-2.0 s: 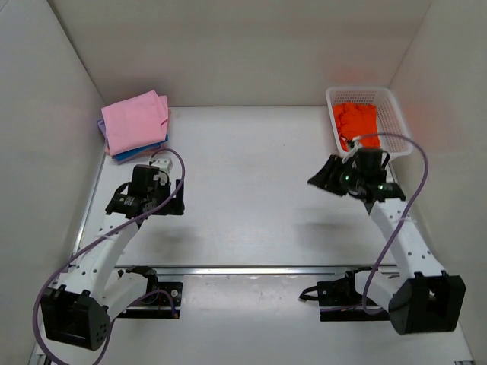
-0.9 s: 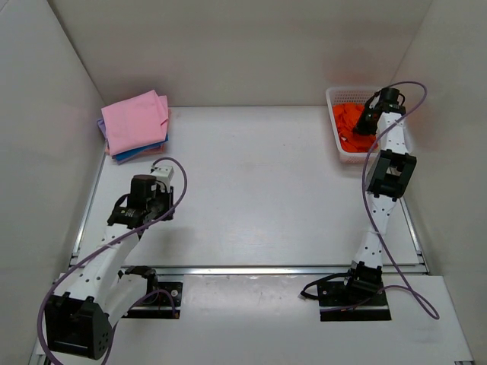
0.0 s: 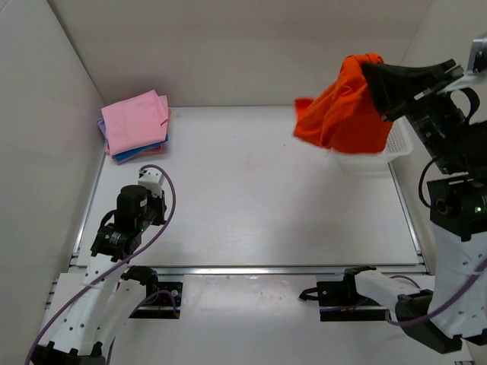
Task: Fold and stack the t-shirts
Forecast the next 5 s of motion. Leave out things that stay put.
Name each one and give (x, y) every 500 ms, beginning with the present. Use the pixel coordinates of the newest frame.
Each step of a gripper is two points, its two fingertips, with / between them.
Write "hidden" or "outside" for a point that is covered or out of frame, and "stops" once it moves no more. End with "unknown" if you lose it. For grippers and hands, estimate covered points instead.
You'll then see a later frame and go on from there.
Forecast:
orange t-shirt: (347, 111) (280, 195) (270, 208) (270, 208) (270, 208) (271, 207) (266, 204) (266, 200) (267, 193) (247, 185) (244, 183)
robot's left gripper: (165, 206)/(165, 206) (159, 204)/(170, 205) (211, 203)/(218, 203) (253, 199)/(261, 198) (247, 204)/(255, 203) (238, 213)/(245, 214) (239, 211)/(239, 211) (186, 169)/(186, 169) (157, 174)/(157, 174) (149, 198)/(151, 198) (148, 202)/(160, 199)
robot's right gripper: (357, 61)/(357, 61) (244, 171)/(250, 171) (278, 187)/(286, 187) (296, 217)/(305, 218) (290, 237)/(298, 236) (288, 242)/(296, 241) (291, 244)/(291, 244) (342, 167)/(342, 167) (358, 142)/(358, 142) (328, 124)/(336, 126) (297, 212)/(306, 212)

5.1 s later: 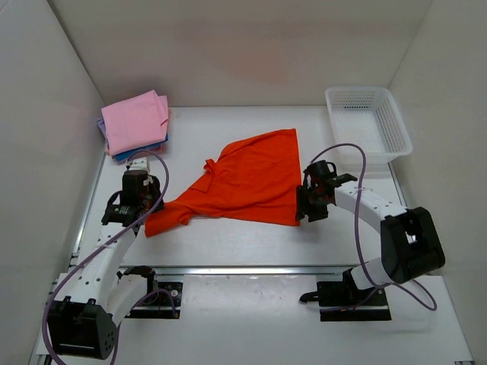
orange t-shirt: (243, 182) (243, 182) (271, 175) (272, 175) (273, 176) (244, 171) (261, 173) (247, 191) (234, 116) (248, 144) (250, 180)
robot's left gripper: (150, 203)/(162, 200) (173, 204)/(175, 204) (183, 168)/(191, 166) (178, 212)/(189, 211) (187, 214)/(190, 214) (177, 153)/(177, 153) (122, 109)/(122, 109) (173, 124)/(173, 124) (141, 48)/(141, 48) (178, 181)/(178, 181) (189, 228)/(189, 228)
robot's right gripper: (297, 219)/(306, 219) (293, 216)/(293, 216) (331, 207)/(331, 207) (324, 207)/(324, 207) (321, 208)/(321, 208) (328, 168)/(328, 168) (368, 129)/(368, 129) (313, 144)/(313, 144) (335, 72)/(335, 72) (325, 182)/(325, 182) (325, 235)/(325, 235)

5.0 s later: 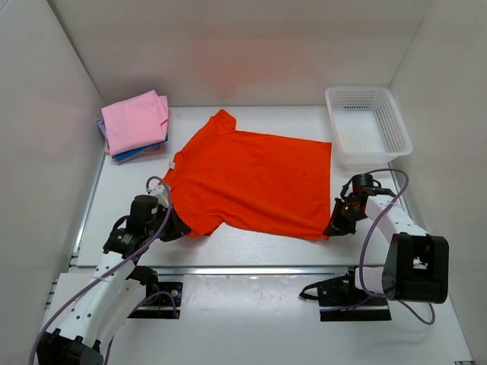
orange t-shirt: (250, 180) (250, 178) (248, 169) (250, 167) (250, 167) (250, 167) (251, 167) (251, 168) (250, 175) stops
robot's left gripper: (190, 229)/(190, 229) (183, 198)/(183, 198) (183, 168)/(183, 168) (187, 151)/(187, 151) (182, 147)/(190, 144) (187, 193)/(194, 191) (186, 192)/(191, 191) (195, 194)/(195, 194) (182, 223)/(182, 223) (174, 214)/(178, 214) (193, 203)/(193, 203)
robot's right gripper: (325, 233)/(325, 233) (326, 225)/(326, 225) (327, 201)/(327, 201) (328, 193)/(328, 193) (326, 193)/(329, 195) (315, 200)/(316, 200) (327, 184)/(327, 184) (302, 201)/(302, 201) (300, 203)/(300, 203) (309, 221)/(309, 221) (294, 208)/(294, 208)

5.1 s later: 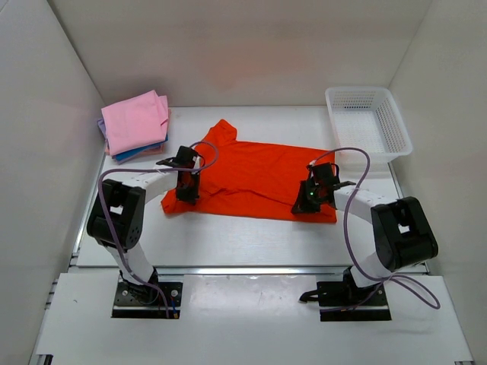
orange t-shirt: (252, 178) (248, 191) (247, 200) stops
robot's left gripper: (194, 203)/(194, 203) (188, 233)/(188, 233) (175, 241)/(175, 241) (175, 241)/(175, 241) (176, 241)/(176, 241) (176, 241)/(176, 241) (176, 240)/(176, 240) (172, 219)/(179, 220) (182, 166)/(191, 166) (181, 159)/(190, 159) (196, 163)/(196, 163)
robot's right gripper: (292, 211)/(292, 211) (291, 218)/(291, 218) (304, 222)/(305, 222) (317, 201)/(319, 202) (320, 210)/(325, 212) (320, 220)/(323, 221) (323, 213)/(323, 213) (319, 208)/(319, 208) (308, 188)/(309, 188) (303, 177)/(305, 178) (301, 179)/(303, 179)

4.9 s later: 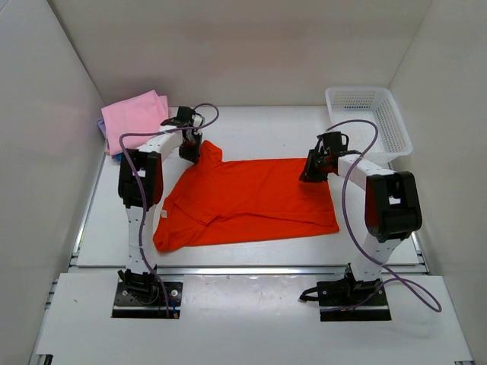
orange t-shirt: (247, 200) (245, 200) (238, 190) (237, 191) (238, 194) (240, 204) stops
robot's left gripper: (195, 161)/(195, 161) (181, 153)/(181, 153) (172, 123)/(183, 125) (173, 186)/(182, 189) (178, 204)/(178, 204) (167, 206)/(170, 207) (173, 154)/(184, 157) (182, 150)/(195, 152) (190, 150)/(192, 150) (191, 151)/(191, 151) (184, 153)/(184, 153)
robot's right gripper: (301, 178)/(303, 179) (302, 184)/(304, 185) (303, 188)/(305, 188) (297, 190)/(298, 191) (302, 196)/(303, 196) (311, 207)/(313, 207) (311, 182)/(317, 183) (311, 168)/(321, 171) (310, 163)/(321, 166) (307, 166)/(313, 168) (309, 164)/(309, 164)

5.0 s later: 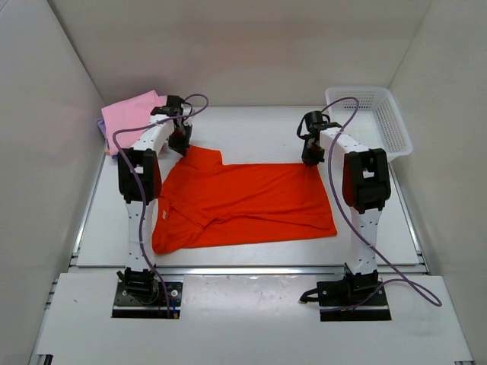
orange t-shirt: (240, 203) (240, 200) (241, 210) (241, 215) (242, 216) (242, 216) (242, 215) (244, 211) (248, 204) (252, 187) (247, 183)
robot's left gripper: (185, 154)/(185, 154) (177, 145)/(177, 145) (171, 181)/(171, 181) (170, 197)/(170, 197) (168, 207)/(172, 207) (167, 203)/(174, 203) (181, 207)/(186, 207) (190, 215)/(195, 215) (196, 205)/(200, 205) (228, 141)/(231, 141) (227, 131)/(229, 130)
robot's right gripper: (309, 164)/(309, 164) (311, 162)/(311, 162) (313, 178)/(313, 178) (313, 189)/(313, 189) (314, 198)/(318, 199) (317, 184)/(323, 186) (320, 183)/(320, 183) (319, 172)/(324, 173) (316, 184)/(316, 184) (285, 224)/(285, 224) (270, 233)/(270, 233)

